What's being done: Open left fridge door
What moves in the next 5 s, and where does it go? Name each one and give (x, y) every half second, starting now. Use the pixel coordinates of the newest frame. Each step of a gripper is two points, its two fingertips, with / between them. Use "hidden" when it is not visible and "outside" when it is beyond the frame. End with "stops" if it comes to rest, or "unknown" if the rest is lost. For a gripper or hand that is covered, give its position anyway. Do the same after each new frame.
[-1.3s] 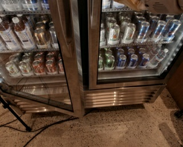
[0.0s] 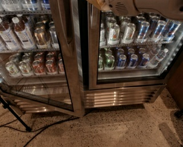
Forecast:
steel-framed glass fridge door: (42, 52) (42, 52) (42, 53) (41, 53) (40, 54) (37, 58) (33, 62) (30, 65) (30, 65) (28, 67) (24, 73)
robot gripper: (85, 0)/(84, 0) (86, 6)/(85, 7) (87, 11)/(86, 14) (84, 14)/(83, 18) (74, 11)/(73, 17) (63, 10)/(61, 15) (51, 8)/(50, 14) (43, 10)/(42, 16) (40, 19)/(39, 25) (35, 25)/(34, 31) (26, 31)/(25, 36)

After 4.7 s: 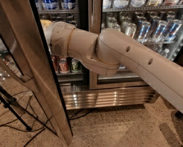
steel-framed glass fridge door: (26, 68) (23, 75) (21, 82) (16, 101) (10, 116) (6, 121) (4, 119) (3, 112) (1, 96) (1, 94) hidden
robot gripper: (33, 26)/(32, 31) (22, 33)/(21, 39) (12, 41)/(11, 47) (1, 41)/(1, 47) outside outside outside outside outside outside outside

